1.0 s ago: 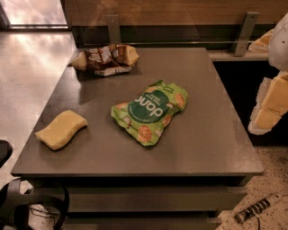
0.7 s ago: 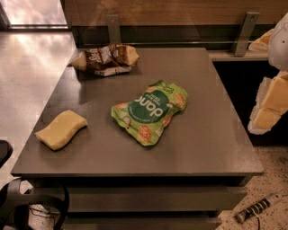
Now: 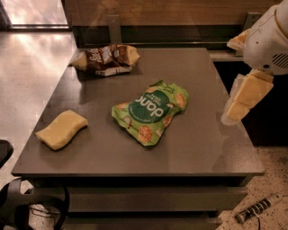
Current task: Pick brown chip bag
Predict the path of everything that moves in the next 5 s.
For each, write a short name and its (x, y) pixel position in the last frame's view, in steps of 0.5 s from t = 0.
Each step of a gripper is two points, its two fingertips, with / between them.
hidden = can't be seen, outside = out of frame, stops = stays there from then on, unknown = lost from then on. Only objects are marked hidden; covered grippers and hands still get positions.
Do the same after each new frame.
robot gripper: (227, 121)/(228, 44) (209, 113)/(214, 36) (197, 105)/(207, 28) (177, 91)/(186, 20) (153, 78)/(163, 11) (131, 75)/(144, 14) (119, 74)/(134, 19) (113, 74)/(128, 23) (108, 75)/(122, 29) (107, 72)/(118, 36) (106, 70)/(114, 44)

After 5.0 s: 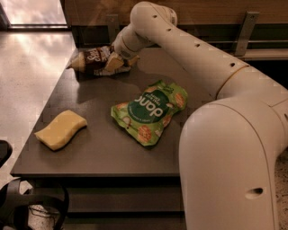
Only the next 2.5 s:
brown chip bag: (104, 61) (103, 59) (102, 58) (103, 54) (106, 48) (108, 43)
robot gripper: (106, 70)/(114, 44) (107, 67)/(113, 45) (107, 64)/(112, 46) (109, 59)/(113, 44) (114, 50)/(118, 35) (117, 44)/(122, 29)

